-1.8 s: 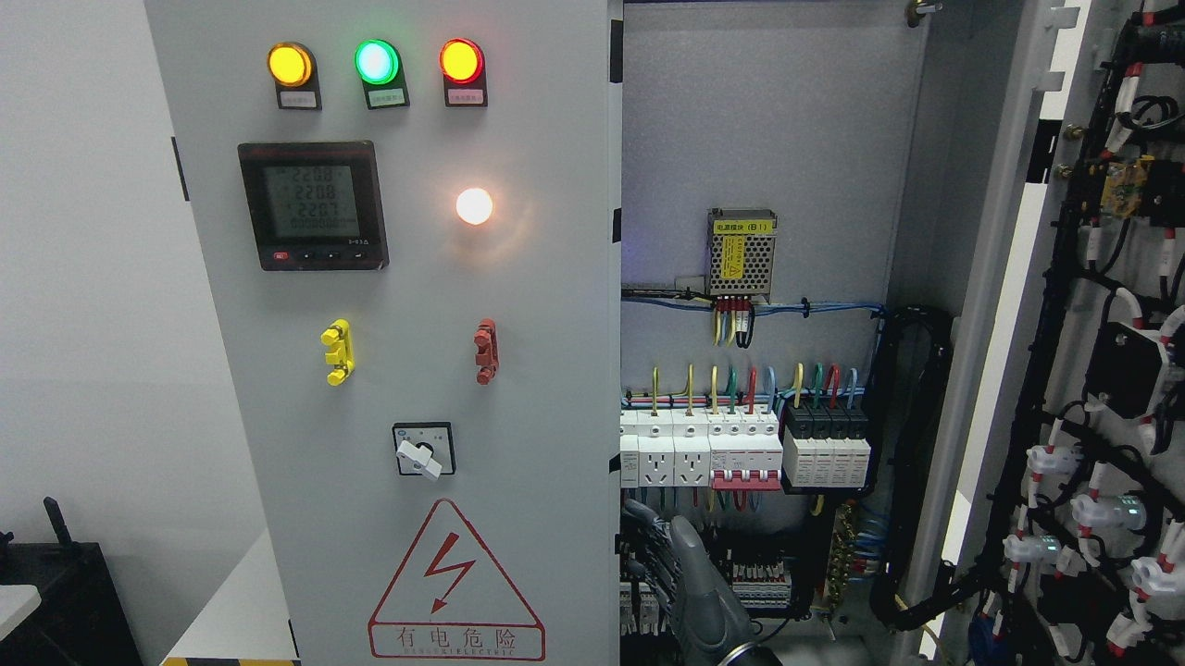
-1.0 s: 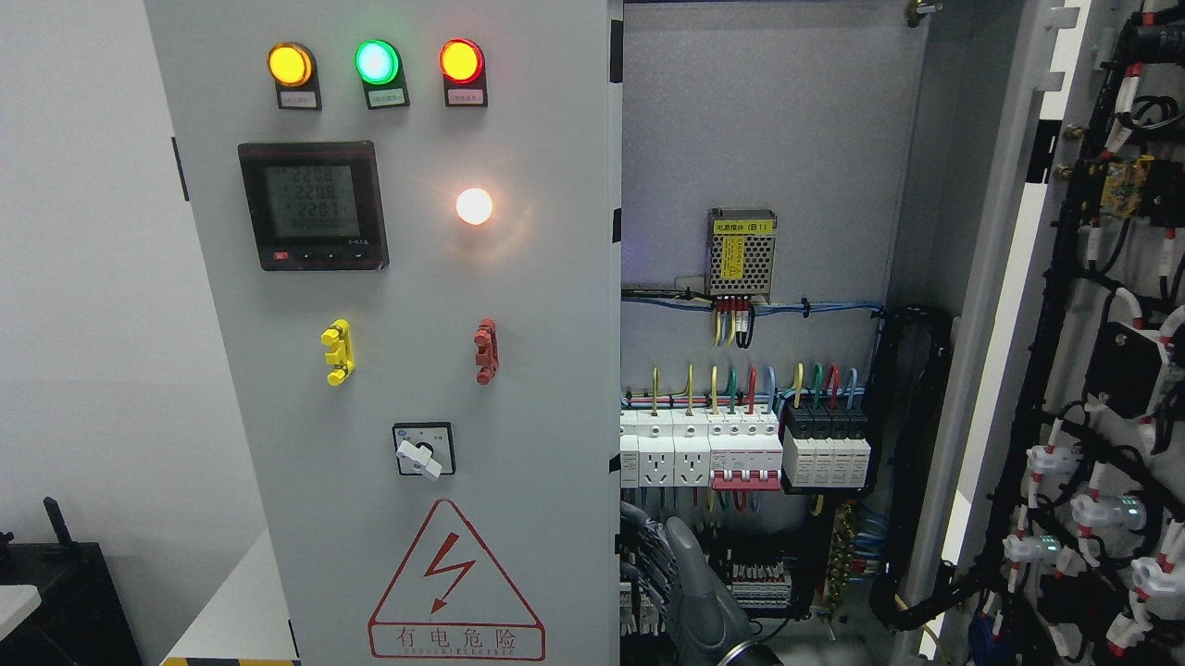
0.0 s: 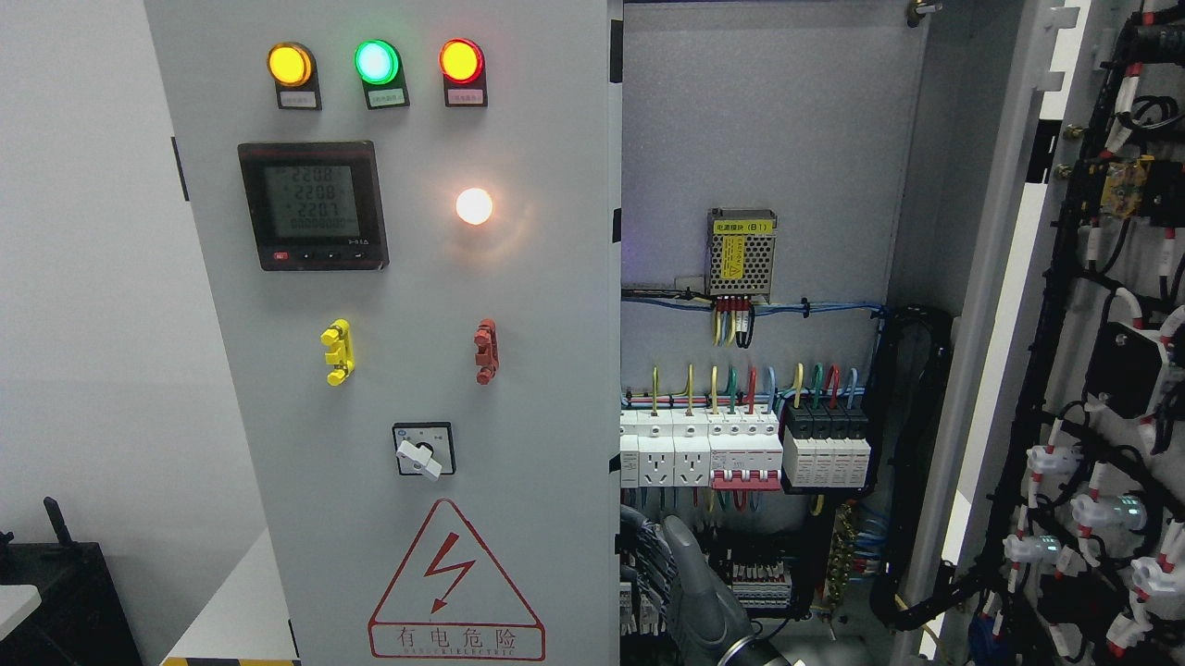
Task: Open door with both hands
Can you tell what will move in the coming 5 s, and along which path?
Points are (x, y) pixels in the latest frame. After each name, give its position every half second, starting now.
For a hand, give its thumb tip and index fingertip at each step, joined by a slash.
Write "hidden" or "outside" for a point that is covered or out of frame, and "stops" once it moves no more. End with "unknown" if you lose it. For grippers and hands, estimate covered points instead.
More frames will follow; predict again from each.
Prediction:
right robot hand: (670, 520)/(607, 505) (671, 517)/(605, 504) (672, 512)/(605, 501) (672, 511)/(605, 501) (672, 508)/(607, 500) (672, 505)/(610, 497) (670, 504)/(611, 498) (667, 506)/(610, 504) (662, 509)/(606, 513) (654, 515)/(603, 524) (645, 523)/(598, 536)

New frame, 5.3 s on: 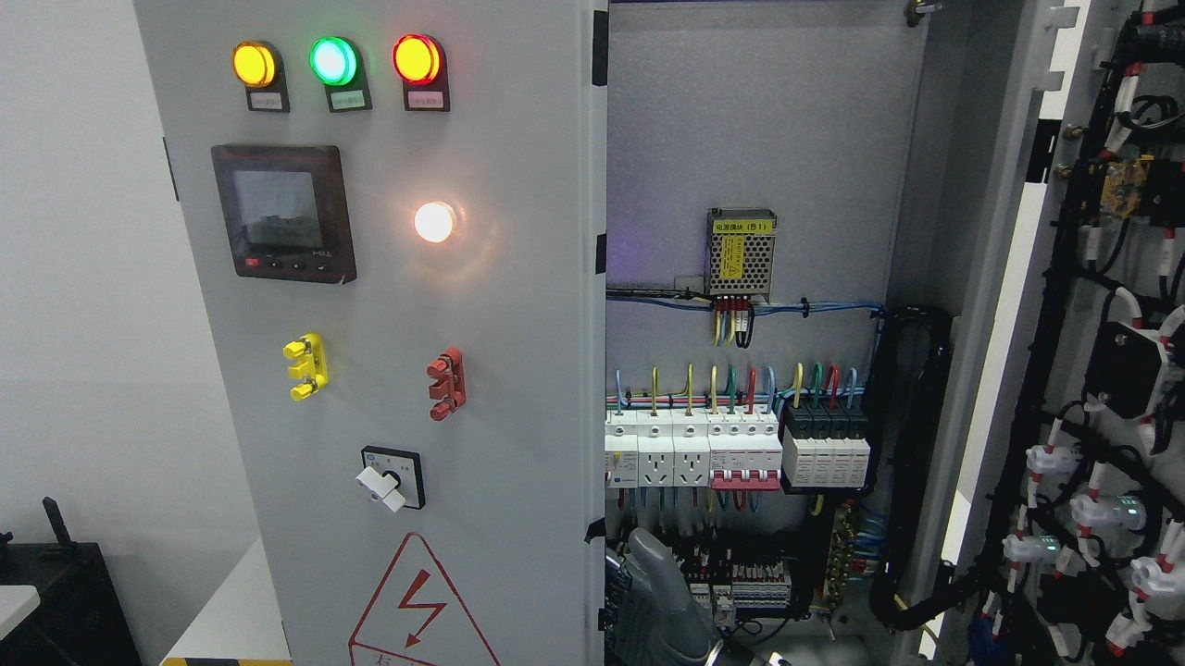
grey cabinet door with meter and indicator lamps: (402, 327) (391, 328) (377, 329) (356, 329) (335, 329) (275, 329) (245, 329) (202, 327) (159, 325) (125, 340) (110, 356)
right robot hand: (635, 533)/(592, 546) (616, 553)/(576, 569) (594, 577)/(556, 594) (565, 607)/(524, 622) (535, 636)/(491, 651) outside outside outside outside outside outside

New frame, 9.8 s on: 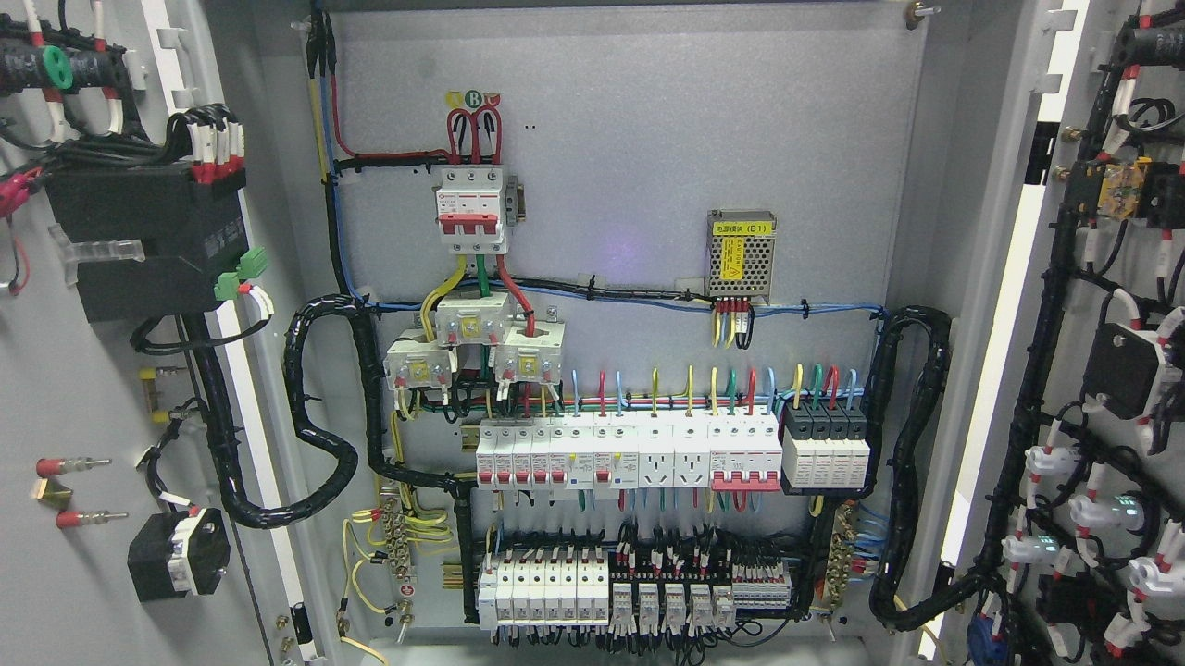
right robot hand: outside outside outside outside (978, 623)/(1016, 611) (983, 629)/(1024, 616) (991, 636)/(1034, 623) (998, 642)/(1044, 629) (1024, 647)/(1070, 641) (1059, 647)/(1100, 656) (1061, 647)/(1104, 659)

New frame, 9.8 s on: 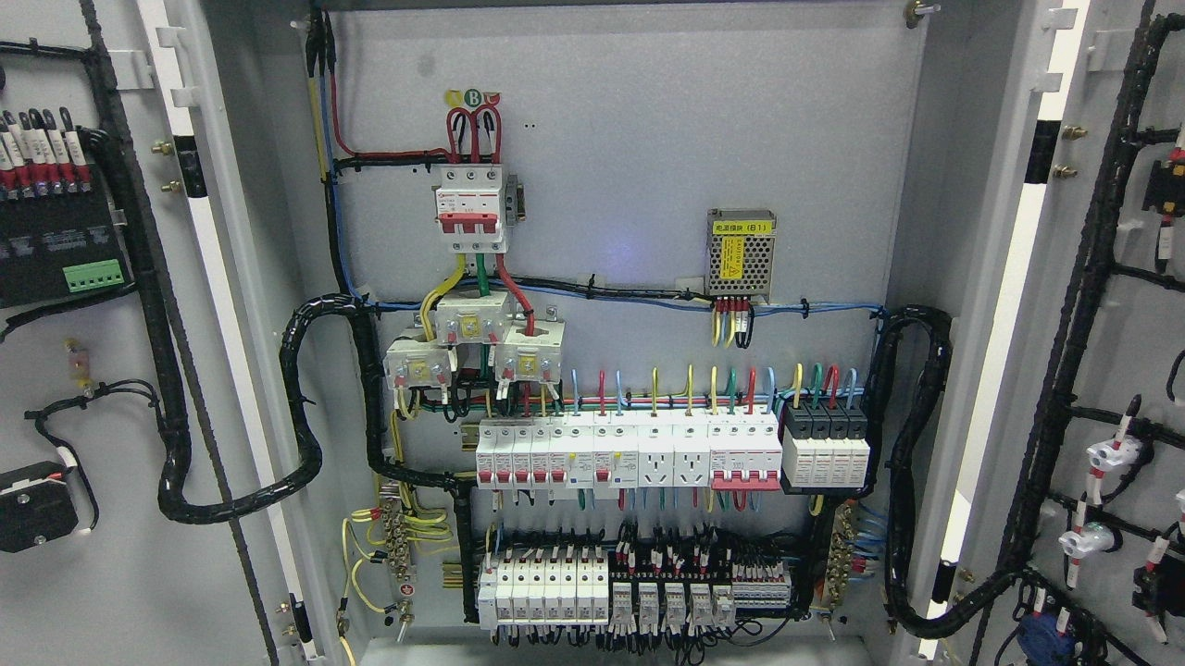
left robot hand: outside outside outside (7, 662)/(2, 642) (9, 664)/(46, 646) outside outside outside outside outside outside

